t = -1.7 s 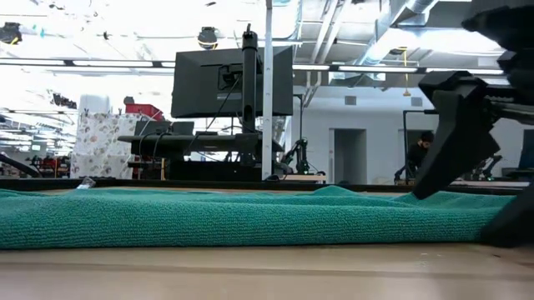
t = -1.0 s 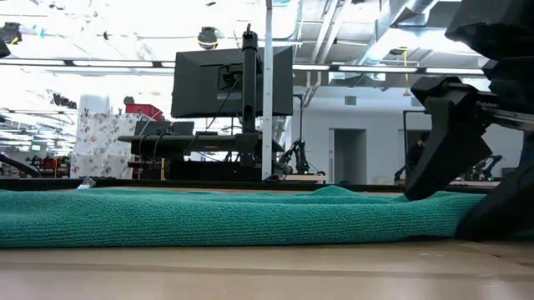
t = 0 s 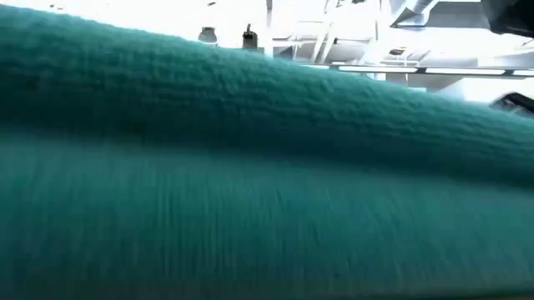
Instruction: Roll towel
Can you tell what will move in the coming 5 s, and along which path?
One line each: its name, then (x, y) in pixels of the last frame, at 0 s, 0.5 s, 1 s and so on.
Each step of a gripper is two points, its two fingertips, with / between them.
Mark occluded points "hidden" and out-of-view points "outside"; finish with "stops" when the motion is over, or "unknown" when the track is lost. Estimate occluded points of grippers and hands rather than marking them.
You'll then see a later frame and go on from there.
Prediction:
teal towel: (259, 175) (256, 187) (253, 199) (251, 209) (256, 216) (259, 218) (255, 220) (262, 220) (275, 217) stops
robot's left gripper: outside outside outside outside outside outside outside outside outside (60, 71)/(28, 40) outside
robot's right gripper: outside (516, 166)/(516, 167) (430, 181)/(430, 181) (423, 198)/(421, 200) (392, 172)/(386, 188) (418, 101)/(396, 134) (456, 211)/(427, 220) (515, 207)/(481, 224) outside/(500, 156) (531, 54)/(456, 104) (529, 66)/(445, 84)

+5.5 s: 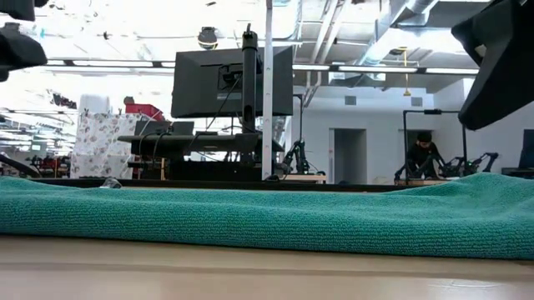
teal towel: (275, 217) (275, 217) (275, 217) (272, 219) (264, 213) (261, 199) (265, 194) (268, 193) stops
robot's left gripper: outside (4, 201)/outside (3, 206)/outside outside outside outside outside (13, 178)/(13, 178) (40, 183)/(35, 177) (68, 131)/(62, 119) (61, 114)/(53, 99)
robot's right gripper: outside/(470, 122) outside/(459, 195) (488, 253)/(424, 203) (514, 270)/(484, 251) outside outside outside (499, 187)/(499, 188) (494, 188)/(491, 200) (480, 157)/(478, 185) (471, 80)/(462, 123)

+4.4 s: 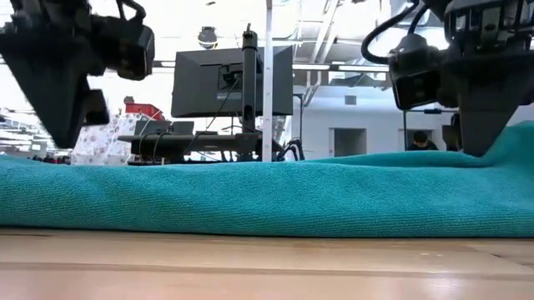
robot's left gripper: (65, 143)/(59, 133) (64, 126)/(57, 113) (70, 135)/(62, 120) (63, 151)/(43, 129) (24, 201)/outside (26, 147)/(24, 144) (35, 186)/(28, 181) (57, 172)/(47, 165) (141, 141)/(136, 127) (294, 161)/(301, 148) (353, 210)/(364, 200)
robot's right gripper: (475, 153)/(474, 180) (455, 83)/(451, 124) (503, 126)/(485, 163) (500, 119)/(480, 158) (502, 122)/(482, 160) (521, 129)/(497, 166) (521, 134)/(497, 169) (478, 86)/(457, 127) (496, 143)/(473, 171) (485, 140)/(467, 170) (527, 152)/(499, 180)

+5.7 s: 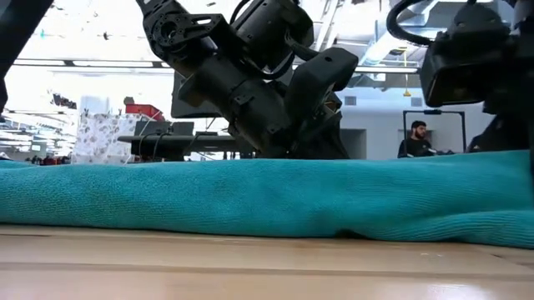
robot's left gripper: (352, 211)/(363, 202) (349, 212)/(359, 204) (350, 213)/(361, 205) (347, 192)/(354, 184) (189, 97)/(182, 80) (15, 140)/outside outside (31, 106)/(4, 87) (107, 60)/(84, 22) (24, 3)/outside (12, 142)/outside
robot's right gripper: outside outside outside (523, 108)/(501, 155) outside outside outside outside outside/(460, 7) outside outside/(526, 185)

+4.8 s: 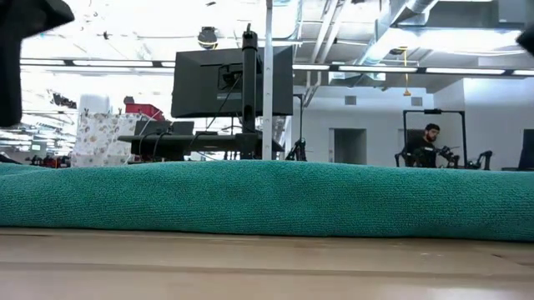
teal towel: (269, 199) (269, 198) (269, 197) (269, 197) (267, 197) (267, 197) (267, 191) (267, 172) (267, 194) (267, 198) (264, 198)
robot's left gripper: (14, 123)/outside (17, 142)/outside (40, 174)/outside (49, 193)/outside (54, 204)/(14, 226) (2, 218)/outside outside outside outside outside (40, 112)/(25, 83)
robot's right gripper: outside outside/(501, 184) (529, 212)/(479, 182) (515, 214)/(461, 179) (506, 224)/(456, 187) outside outside outside outside outside/(521, 211) (507, 102)/(491, 138)

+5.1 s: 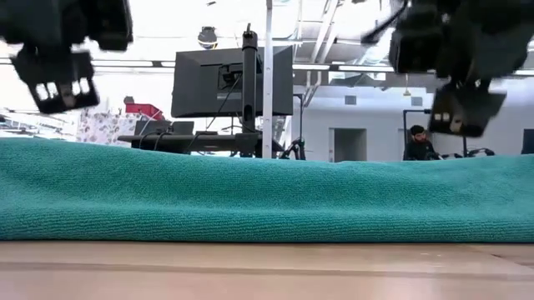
teal towel: (264, 198) (264, 198) (269, 196) (266, 190) stops
robot's left gripper: (63, 76)/(49, 41) outside (44, 203)/(31, 190) (105, 194)/(100, 187) (124, 193)/(122, 187) (123, 142)/(121, 131) (134, 51)/(134, 48) (131, 39)/(131, 36) (130, 46)/(129, 44) (143, 34)/(142, 31) (136, 73)/(135, 71)
robot's right gripper: (499, 75)/(482, 116) outside (498, 190)/(488, 206) (419, 192)/(416, 203) (392, 190)/(393, 199) (397, 105)/(394, 119) outside/(364, 1) (412, 42)/(411, 44) (425, 67)/(423, 70) (425, 76)/(423, 78) (425, 76)/(423, 78)

